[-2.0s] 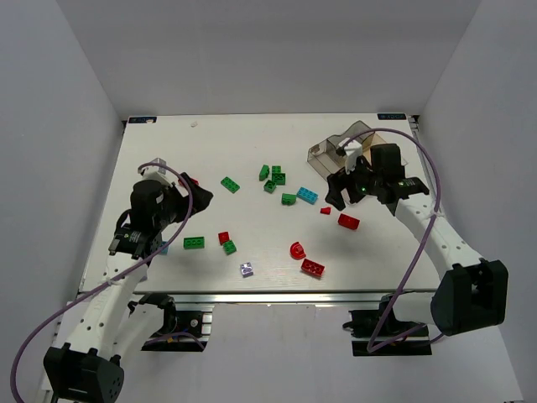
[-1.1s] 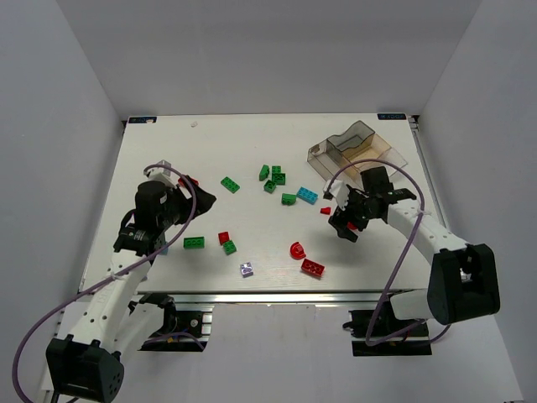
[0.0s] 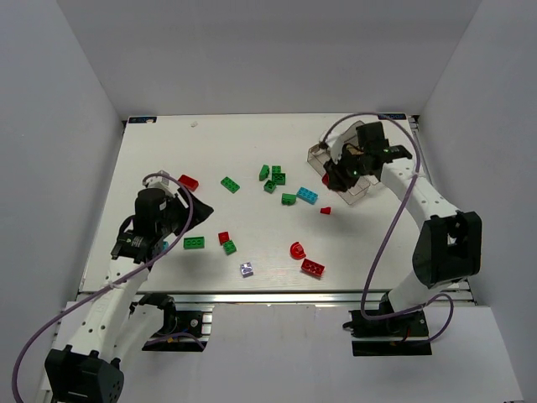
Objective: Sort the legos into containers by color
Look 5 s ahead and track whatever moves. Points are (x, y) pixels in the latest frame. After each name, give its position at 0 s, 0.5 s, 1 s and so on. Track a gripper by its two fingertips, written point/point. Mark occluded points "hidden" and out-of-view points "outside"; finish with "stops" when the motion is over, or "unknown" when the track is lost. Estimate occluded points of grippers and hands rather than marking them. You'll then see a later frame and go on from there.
red rectangular brick: (331, 181) (334, 163) (334, 167) (330, 165) stops
small red square brick: (223, 238) (223, 238) (223, 238) (223, 238) (223, 238) (222, 238) (247, 200) (307, 160) hidden hidden (351, 194)
robot's left gripper: (196, 218)/(212, 209) (196, 226)/(215, 215) (197, 228)/(214, 217) (208, 228)/(223, 221) (218, 242)/(234, 238) (217, 240)/(227, 238) (239, 207)/(249, 205) (311, 151)/(319, 151) (330, 152)/(339, 150) (325, 150)/(330, 149) (251, 162)/(270, 159)
robot's right gripper: (329, 188)/(334, 181) (334, 168)/(341, 164) (333, 161)/(345, 153) (317, 192)/(321, 177) (314, 201)/(320, 184) (316, 206)/(322, 189) (323, 200)/(323, 200) (343, 189)/(343, 189) (347, 195)/(347, 195) (329, 220)/(337, 206) (322, 274)/(319, 251)

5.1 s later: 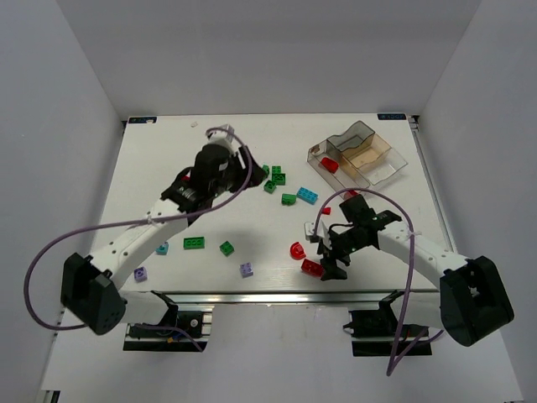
long red brick: (312, 268) (312, 268) (317, 246) (330, 205) (343, 163) (343, 170) (341, 180) stops
red rounded piece: (297, 250) (297, 250) (297, 250) (297, 250) (297, 250) (297, 250) (297, 250) (304, 240) (335, 163) (337, 154) (337, 166)
robot's left gripper: (246, 175)/(264, 171) (227, 210)/(245, 203) (244, 221)/(261, 218) (262, 227)/(278, 228) (282, 233)/(299, 237) (288, 240)/(305, 247) (291, 246)/(305, 252) (295, 244)/(303, 248) (327, 157)/(337, 160) (326, 154)/(335, 155) (328, 152)/(342, 153)
robot's right gripper: (320, 278)/(318, 254) (314, 276)/(316, 258) (319, 258)/(321, 248) (334, 185)/(341, 180) (343, 171)/(351, 167) (341, 172)/(353, 166) (341, 171)/(352, 165) (339, 178)/(351, 172) (351, 171)/(363, 166) (357, 175)/(369, 172) (351, 188)/(365, 183)

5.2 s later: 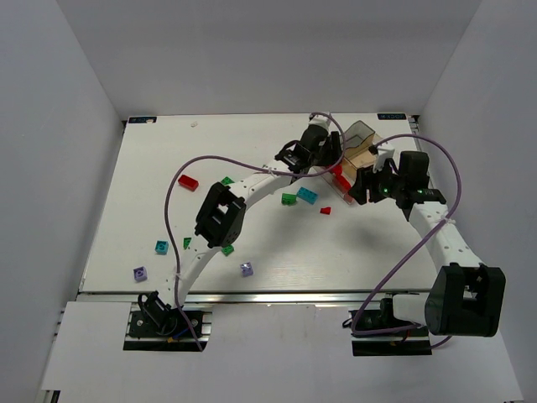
tiny red wedge piece: (326, 210) (326, 210) (326, 210) (324, 211) (324, 198) (340, 163) (348, 174) (352, 181) stops
red rectangular brick: (188, 182) hidden (188, 182) (188, 182) hidden (188, 182) (188, 182) (190, 181) (194, 177) (247, 156) (315, 141)
robot's left gripper: (327, 154)/(343, 155) (287, 133)/(300, 132) (210, 192)/(231, 184) (196, 212)/(216, 201) (195, 206)/(216, 194) (182, 193)/(203, 179) (178, 196)/(198, 182) (185, 183)/(202, 170) (189, 184)/(197, 178) (232, 162)/(240, 157) (326, 148)/(332, 145)
robot's right gripper: (349, 192)/(364, 185) (329, 219)/(337, 205) (324, 215)/(328, 199) (324, 216)/(325, 209) (324, 211)/(325, 207) (339, 163)/(342, 159) (339, 168)/(348, 160) (341, 163)/(350, 154) (342, 169)/(351, 161) (354, 165)/(354, 165) (361, 157)/(363, 157)

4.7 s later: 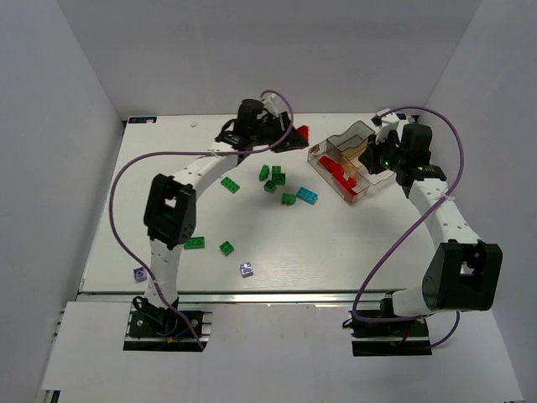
red rectangular brick: (302, 135) (327, 148) (331, 154) (334, 162) (334, 162) (334, 162) hidden (334, 162) stops
long light blue brick: (307, 195) (307, 195) (307, 195) (307, 195) (307, 195) (307, 195) (307, 194) (322, 178) (367, 142) (381, 161) (377, 171)
robot's left gripper: (299, 146)/(306, 143) (326, 159)/(333, 155) (324, 158)/(334, 150) (320, 150)/(320, 150) (229, 180)/(249, 172) (191, 223)/(212, 211) (184, 237)/(206, 222) (180, 244)/(201, 228) (180, 249)/(200, 233) stops
robot's right gripper: (360, 158)/(360, 158) (367, 158)/(369, 158) (367, 160)/(370, 159) (342, 187)/(349, 174) (310, 213)/(312, 193) (304, 202)/(313, 183) (306, 200)/(312, 190) (310, 175)/(315, 169) (372, 149)/(380, 146) (379, 166)/(385, 161) (375, 172)/(385, 162)

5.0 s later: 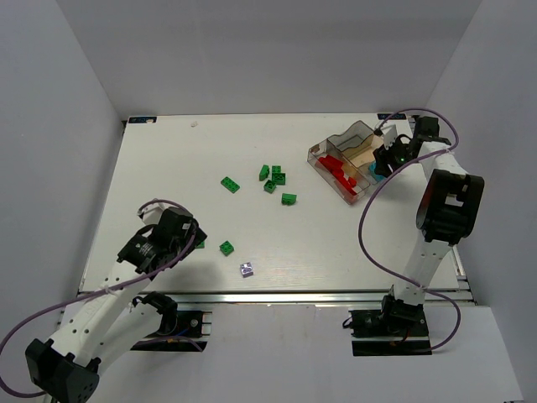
small light blue square brick: hidden hidden hidden hidden (167, 235) hidden (356, 158) (349, 157) (348, 148) (350, 146) hidden
robot's left gripper: (181, 252)/(201, 235) (188, 245)/(193, 239) (166, 257)/(179, 237) (160, 252)/(168, 240) (182, 209)/(188, 201) (311, 148)/(317, 146) (354, 163)/(359, 161) (349, 158)/(354, 153) (348, 149)/(351, 141) (350, 149)/(352, 140) (353, 149)/(354, 140)
robot's right gripper: (375, 172)/(385, 163) (374, 160)/(380, 155) (346, 177)/(355, 161) (345, 184)/(354, 169) (353, 175)/(358, 170) (384, 144)/(384, 144) (380, 153)/(384, 153) (362, 170)/(376, 163) (353, 165)/(367, 155) (343, 156)/(360, 151) (344, 150)/(358, 147)

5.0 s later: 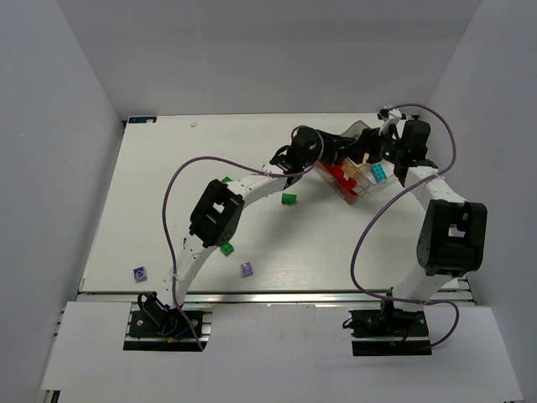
small light blue square brick: hidden hidden (354, 142) (380, 151) (381, 163) (374, 176) stops
robot's left gripper: (353, 149)/(354, 140) (353, 149)/(354, 140) (353, 152)/(355, 135) (329, 161)/(337, 138) (266, 174)/(287, 157) (219, 213)/(241, 195) (208, 227)/(226, 209) (201, 231)/(204, 227) (172, 259)/(184, 238) (149, 271)/(156, 248) (142, 272)/(147, 253)
robot's right gripper: (344, 150)/(358, 147) (346, 147)/(352, 146) (350, 145)/(355, 144) (377, 154)/(384, 153) (385, 163)/(390, 161) (378, 170)/(390, 164) (373, 151)/(391, 136) (340, 168)/(343, 160) (312, 196)/(317, 174) (311, 182)/(317, 161) (311, 172)/(319, 151)

